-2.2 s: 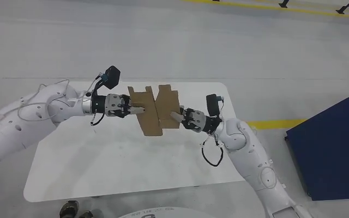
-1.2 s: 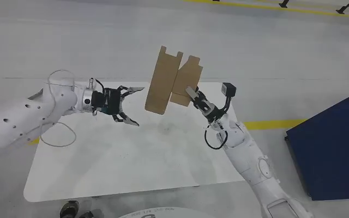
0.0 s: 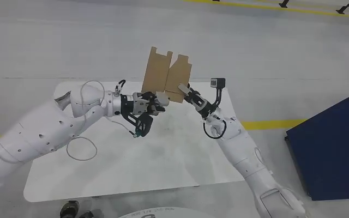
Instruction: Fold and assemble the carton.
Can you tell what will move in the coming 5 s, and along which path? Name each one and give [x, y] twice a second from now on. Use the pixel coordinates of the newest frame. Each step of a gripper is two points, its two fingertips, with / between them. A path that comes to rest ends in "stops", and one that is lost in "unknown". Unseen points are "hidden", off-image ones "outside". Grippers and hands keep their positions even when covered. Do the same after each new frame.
brown cardboard carton: [165, 78] [164, 78] [162, 78] [152, 93] [145, 113] [142, 116] [144, 109] [154, 94] [164, 78] [176, 73] [176, 73]
robot's left gripper: [170, 97]/[165, 111] [175, 92]/[171, 101] [174, 94]/[174, 94] [160, 92]/[160, 93] [157, 120]/[157, 121] [151, 120]/[151, 121] [149, 122]/[149, 122] [147, 120]/[147, 120] [136, 72]/[131, 112] [133, 81]/[128, 126] [138, 91]/[128, 137]
robot's right gripper: [179, 84]/[179, 84] [176, 86]/[176, 86] [176, 87]/[175, 87] [208, 90]/[195, 86] [192, 105]/[178, 105] [181, 103]/[167, 110] [168, 109]/[163, 114] [165, 110]/[165, 110] [184, 88]/[184, 88] [191, 88]/[191, 88] [191, 86]/[191, 86]

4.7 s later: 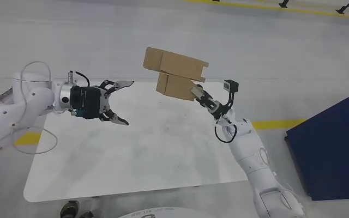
brown cardboard carton: [177, 72] [175, 73] [174, 74] [173, 75] [171, 77] [169, 78] [167, 80] [166, 82] [166, 80] [157, 76] [154, 88]
robot's left gripper: [133, 80]/[128, 126] [144, 91]/[139, 127] [151, 88]/[152, 104] [147, 86]/[148, 100] [152, 88]/[153, 92] [149, 83]/[151, 93] [153, 87]/[154, 92] [157, 91]/[158, 94] [157, 89]/[157, 89] [149, 85]/[149, 86] [145, 92]/[145, 92]
robot's right gripper: [192, 88]/[191, 88] [189, 89]/[189, 88] [188, 91]/[188, 90] [188, 92]/[188, 92] [184, 95]/[184, 94] [185, 94]/[185, 94] [182, 97]/[182, 97] [179, 99]/[179, 99] [179, 99]/[179, 99] [187, 105]/[186, 92] [193, 99]/[193, 83]

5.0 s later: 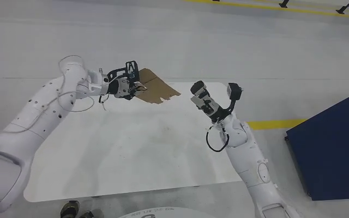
brown cardboard carton: [154, 88] [153, 92] [154, 92] [155, 90] [151, 94] [151, 102] [153, 105] stops
robot's left gripper: [145, 92]/[145, 92] [147, 94]/[147, 94] [147, 93]/[147, 94] [148, 91]/[148, 91] [144, 96]/[144, 96] [145, 102]/[145, 102] [145, 98]/[144, 107] [145, 102]/[145, 102] [145, 101]/[145, 101] [146, 92]/[145, 107] [146, 100]/[146, 101]
robot's right gripper: [193, 99]/[193, 83] [169, 98]/[173, 85] [170, 102]/[175, 88] [172, 100]/[182, 88] [168, 106]/[186, 88] [159, 112]/[166, 102] [162, 114]/[162, 113] stops

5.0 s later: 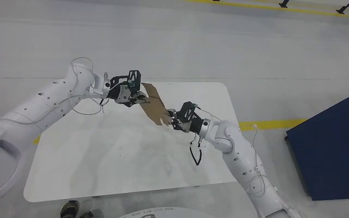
brown cardboard carton: [154, 105] [154, 95] [157, 93] [152, 94] [154, 92] [153, 93] [151, 94] [152, 95] [153, 97] [153, 97] [154, 100]
robot's left gripper: [146, 100]/[146, 101] [144, 91]/[144, 91] [146, 91]/[146, 91] [149, 86]/[149, 86] [146, 83]/[146, 83] [146, 84]/[146, 84] [146, 85]/[146, 85] [145, 84]/[145, 85] [146, 87]/[146, 88] stops
robot's right gripper: [163, 115]/[163, 115] [168, 106]/[179, 92] [163, 103]/[179, 84] [147, 117]/[161, 94] [180, 112]/[186, 92] [193, 92]/[178, 96] [182, 94]/[172, 101] [191, 86]/[175, 100] [183, 87]/[167, 102] [183, 87]/[169, 100] [178, 90]/[171, 97]

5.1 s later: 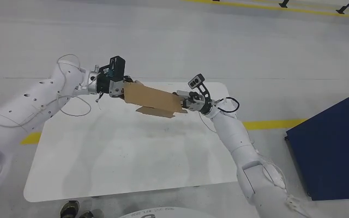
brown cardboard carton: [154, 100] [155, 101] [168, 91] [173, 84] [171, 79] [165, 80] [160, 84] [157, 86] [155, 87] stops
robot's left gripper: [147, 91]/[147, 91] [147, 91]/[147, 91] [135, 60]/[137, 94] [124, 67]/[125, 103] [130, 87]/[123, 120] [142, 87]/[134, 117] [144, 81]/[139, 111] [151, 85]/[145, 109] [154, 86]/[150, 102] [159, 89]/[157, 101] [160, 94]/[160, 94]
robot's right gripper: [178, 90]/[171, 97] [174, 94]/[174, 95] [184, 86]/[184, 86] [192, 81]/[191, 82] [189, 69]/[189, 69] [179, 73]/[179, 73] [175, 76]/[175, 76] [171, 76]/[171, 76] [168, 77]/[168, 77] [170, 77]/[170, 77] [166, 78]/[166, 78]

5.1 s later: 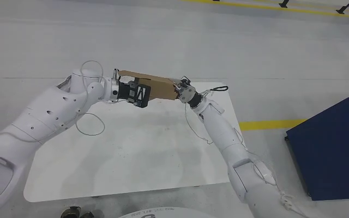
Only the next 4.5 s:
brown cardboard carton: [154, 86] [146, 82] [133, 76] [138, 90] [142, 95] [147, 100] [148, 105] [151, 108] stops
robot's left gripper: [159, 96]/[159, 96] [154, 93]/[154, 93] [141, 90]/[141, 91] [148, 101]/[148, 102] [151, 103]/[151, 104] [156, 111]/[156, 111] [157, 115]/[157, 116] [159, 119]/[159, 119] stops
robot's right gripper: [168, 78]/[167, 78] [187, 70]/[169, 90] [218, 70]/[189, 93] [224, 69]/[190, 84] [226, 70]/[193, 82] [194, 74]/[177, 85] [179, 90]/[169, 95] [170, 100]/[165, 100] [191, 85]/[179, 90] [172, 101]/[163, 105]

